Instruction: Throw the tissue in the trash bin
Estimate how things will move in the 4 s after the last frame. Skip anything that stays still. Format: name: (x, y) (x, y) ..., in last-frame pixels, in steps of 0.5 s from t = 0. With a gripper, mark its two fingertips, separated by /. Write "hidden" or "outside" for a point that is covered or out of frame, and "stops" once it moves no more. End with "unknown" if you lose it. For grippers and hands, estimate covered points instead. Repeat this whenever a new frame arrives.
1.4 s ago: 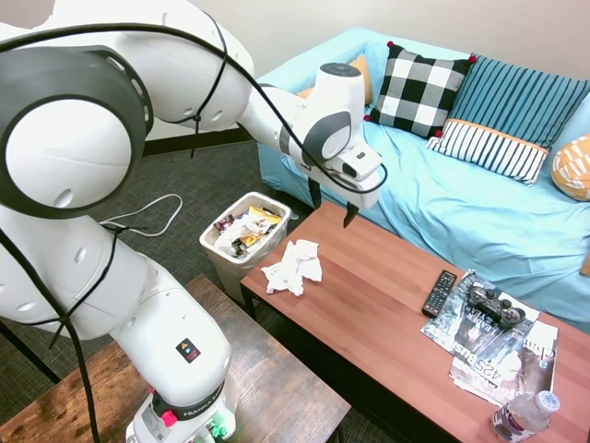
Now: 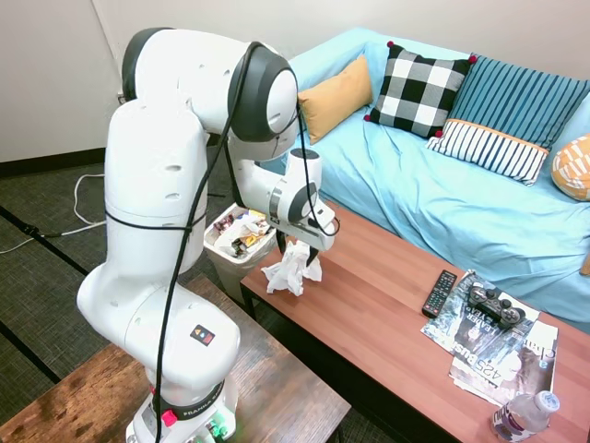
crumpled white tissue: (293, 268) (292, 269) (294, 270) (297, 271) (295, 266) (261, 238) (237, 224) stops
robot gripper: (284, 256)/(307, 267) (282, 260)/(305, 271) (288, 261)/(305, 271) (295, 262)/(304, 271) (296, 254)/(301, 261) (260, 223)/(267, 231) (233, 209)/(241, 217) (232, 203)/(239, 210) (234, 206)/(242, 210)

